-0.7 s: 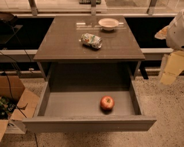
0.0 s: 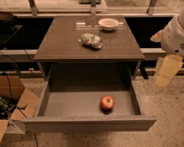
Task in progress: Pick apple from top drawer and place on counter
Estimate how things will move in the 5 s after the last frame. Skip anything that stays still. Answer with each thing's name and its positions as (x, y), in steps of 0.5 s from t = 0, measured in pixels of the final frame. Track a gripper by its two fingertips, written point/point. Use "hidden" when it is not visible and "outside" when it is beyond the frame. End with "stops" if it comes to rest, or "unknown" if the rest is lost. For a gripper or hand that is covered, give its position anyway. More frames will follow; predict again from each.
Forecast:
red apple: (107, 103) (107, 103) (107, 103) (107, 103) (107, 103) (107, 103) (107, 103) (107, 103) (107, 102) (108, 101) (110, 92)
robot gripper: (156, 89)/(151, 39) (150, 92)/(146, 44) (143, 96)/(141, 49) (131, 98)/(133, 56) (123, 101)/(124, 64) (117, 107)/(120, 73) (112, 109)/(116, 78) (108, 111)/(112, 83) (105, 110)/(109, 89) (104, 109)/(107, 95) (107, 100)/(110, 86)

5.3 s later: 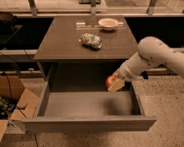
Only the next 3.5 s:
red apple: (113, 82) (118, 60) (122, 38) (117, 35) (115, 40) (113, 44) stops
robot gripper: (109, 90)/(112, 76) (115, 69)/(118, 54) (118, 47)/(121, 31) (113, 43)/(116, 29) (111, 48)/(114, 34) (110, 51)/(113, 38) (110, 53)/(113, 36) (110, 55)/(114, 35)

